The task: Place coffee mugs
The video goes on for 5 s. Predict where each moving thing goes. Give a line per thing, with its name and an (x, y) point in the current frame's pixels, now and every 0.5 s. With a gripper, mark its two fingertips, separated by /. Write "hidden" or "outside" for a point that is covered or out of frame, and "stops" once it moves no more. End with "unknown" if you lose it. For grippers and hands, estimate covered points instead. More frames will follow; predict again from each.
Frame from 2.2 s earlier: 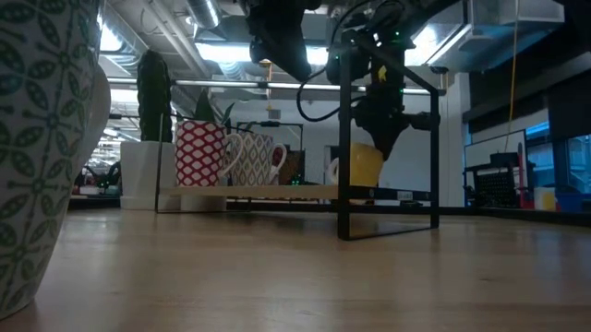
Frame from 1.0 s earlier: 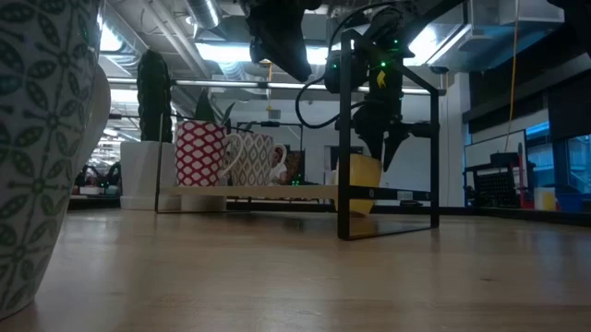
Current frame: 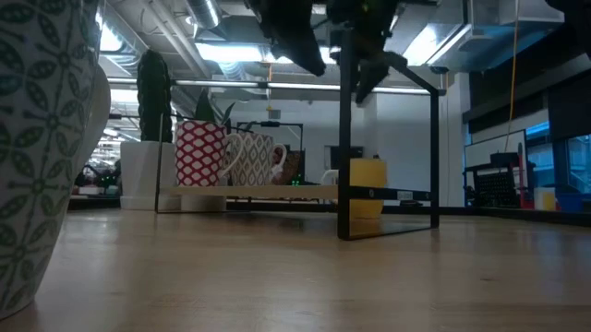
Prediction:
yellow mug: (363, 188) (363, 188) (363, 188) (363, 188) (363, 188) (363, 188) (363, 188) (362, 188) (356, 185) (354, 177) (322, 135)
left gripper: (319, 77)/(325, 68) (338, 80)/(332, 75) (356, 82)/(339, 81) (364, 79)/(349, 81) (369, 79)/(356, 85) (372, 98)/(361, 104) (375, 118)/(366, 123) (370, 147)/(361, 147) (360, 172)/(354, 168) (362, 167)/(356, 163) (324, 120)/(322, 115)
right gripper: (344, 96)/(358, 103) (368, 77)/(379, 82) (386, 62)/(395, 64) (387, 56)/(395, 59) (389, 41)/(396, 42) outside outside outside outside outside outside

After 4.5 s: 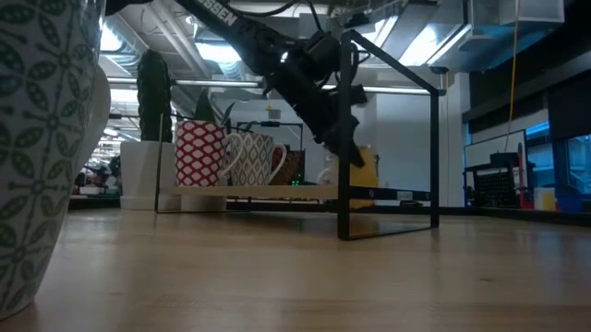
yellow mug: (354, 177) (322, 135) (301, 122) (296, 144) (294, 152) (295, 153) (293, 153) (299, 154) stops
left gripper: (362, 167)/(356, 163) (324, 120)/(322, 115) (299, 106)/(299, 100) (292, 130)/(293, 125) (287, 137)/(289, 132) (287, 141)/(289, 136) (284, 145)/(287, 135) (298, 118)/(304, 113) (258, 39)/(264, 33) outside outside

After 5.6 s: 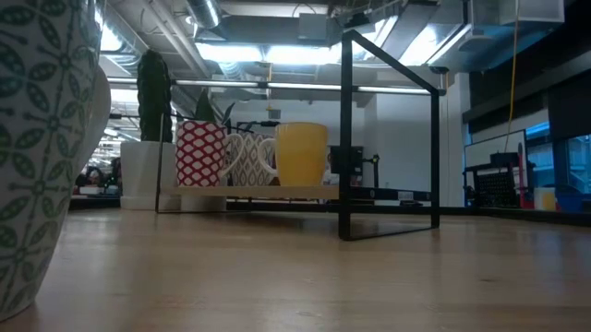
orange floral patterned mug: hidden hidden hidden hidden hidden (287, 61) (327, 99) (356, 133) (356, 138) (361, 139) (366, 142)
left gripper: outside outside outside outside outside (284, 35)/(273, 36) (317, 81)/(316, 75) (342, 121)/(350, 111) (340, 127)/(349, 116) (341, 132)/(351, 119) (343, 125)/(354, 115)

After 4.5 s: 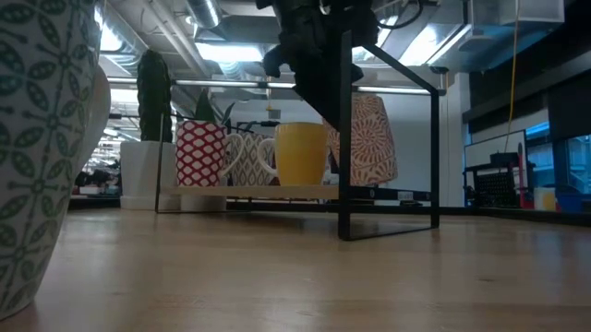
left gripper: (341, 132)/(351, 119) (343, 125)/(354, 115) (359, 84)/(368, 79) outside outside outside outside outside outside outside (212, 96)/(222, 93)

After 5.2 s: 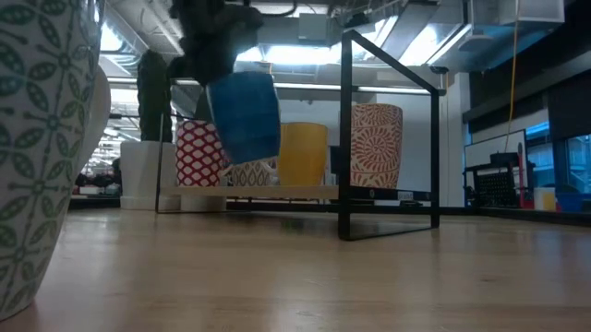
blue mug: (246, 117) (244, 126) (243, 135) (244, 141) (248, 144) stops
left gripper: (212, 96)/(222, 93) (215, 105)/(225, 103) (219, 114)/(228, 112) (222, 121)/(231, 119) (223, 123)/(235, 121) (224, 114)/(240, 109) (232, 91)/(243, 81) outside outside outside outside

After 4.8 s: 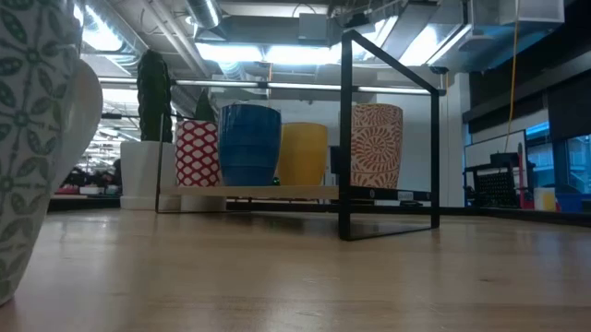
green leaf patterned mug: (21, 135) (39, 131) (226, 110) (270, 116) (296, 122) (302, 123) (306, 111) (303, 109) (306, 113) (308, 118) (310, 128)
left gripper: outside outside (220, 70)/(231, 68) (256, 89)/(266, 86) (278, 102)/(287, 98) (283, 105)/(292, 101) (287, 94)/(296, 90) (285, 91)/(294, 87) (291, 95)/(300, 91) (297, 98)/(306, 95) (301, 107)/(311, 104)

